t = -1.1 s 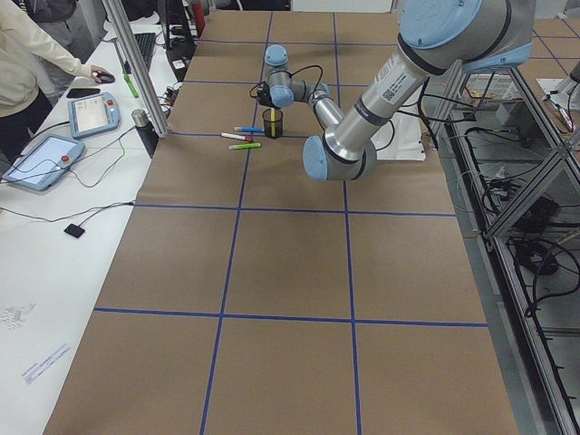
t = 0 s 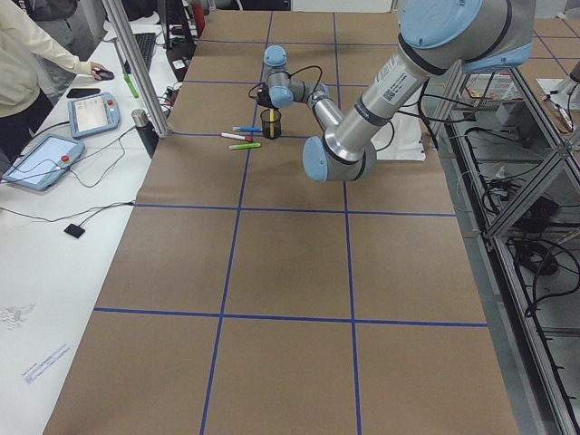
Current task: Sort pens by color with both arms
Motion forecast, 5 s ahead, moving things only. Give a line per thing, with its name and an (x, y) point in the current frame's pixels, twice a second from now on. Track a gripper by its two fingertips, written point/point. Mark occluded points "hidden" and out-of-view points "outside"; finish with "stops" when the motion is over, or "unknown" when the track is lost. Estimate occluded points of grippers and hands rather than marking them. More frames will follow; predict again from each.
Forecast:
yellow pen: (272, 123) (270, 122) (268, 113) (263, 107) (251, 109) (238, 111) (235, 123) (235, 138) (235, 153) stops
robot's left gripper: (277, 109)/(270, 107) (275, 108)/(272, 108) (276, 101)/(273, 100) (269, 91)/(266, 90) (261, 90)/(259, 87) (254, 105)/(252, 102) (250, 129)/(250, 126) (247, 143)/(247, 140) (247, 148)/(246, 140) (249, 145)/(251, 128) (231, 153)/(236, 137)

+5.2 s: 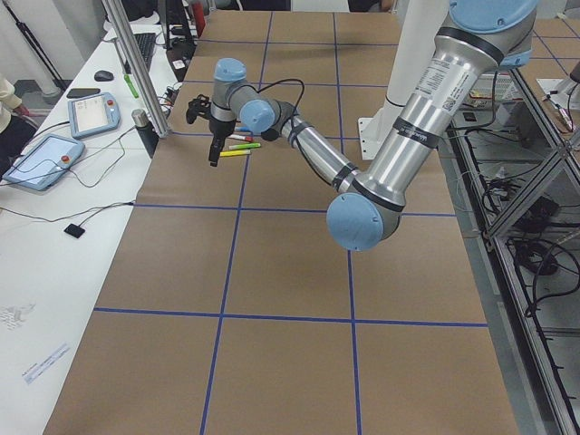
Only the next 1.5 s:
robot's left gripper: (213, 167)/(220, 149) (178, 207)/(190, 184) (171, 264)/(186, 236) (178, 301)/(193, 270)

